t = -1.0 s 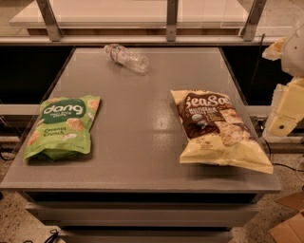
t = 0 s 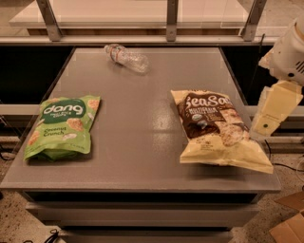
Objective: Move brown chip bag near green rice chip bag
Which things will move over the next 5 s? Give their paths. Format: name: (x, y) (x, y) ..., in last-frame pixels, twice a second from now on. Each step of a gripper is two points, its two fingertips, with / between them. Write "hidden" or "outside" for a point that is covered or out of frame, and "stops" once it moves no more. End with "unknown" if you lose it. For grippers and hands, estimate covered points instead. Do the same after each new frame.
brown and yellow chip bag: (218, 130) (218, 130) (215, 127) (212, 124) (210, 122) (211, 117) (210, 108) (208, 96) (206, 84) (197, 86) (172, 89)
robot gripper: (257, 138)/(254, 125) (238, 134)/(237, 120) (220, 134)/(222, 118) (209, 134)/(211, 118) (204, 131)/(206, 121) (209, 121)/(208, 114) (209, 107)/(208, 102) (207, 91)/(206, 86) (206, 75)/(204, 70) (196, 77)/(195, 73) (171, 82)/(170, 77)

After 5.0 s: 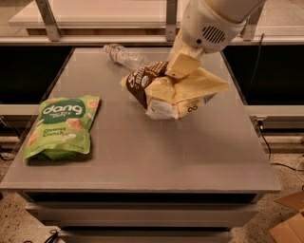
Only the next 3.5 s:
brown and yellow chip bag: (172, 89) (151, 96) (133, 103) (119, 108) (106, 113) (98, 116) (99, 128) (103, 139)
robot gripper: (171, 82)/(170, 77) (149, 89)/(149, 83) (130, 96)/(130, 90) (116, 101)/(117, 95) (103, 106)/(105, 100) (95, 109)/(97, 103) (86, 123)/(93, 111) (79, 136)/(90, 119)

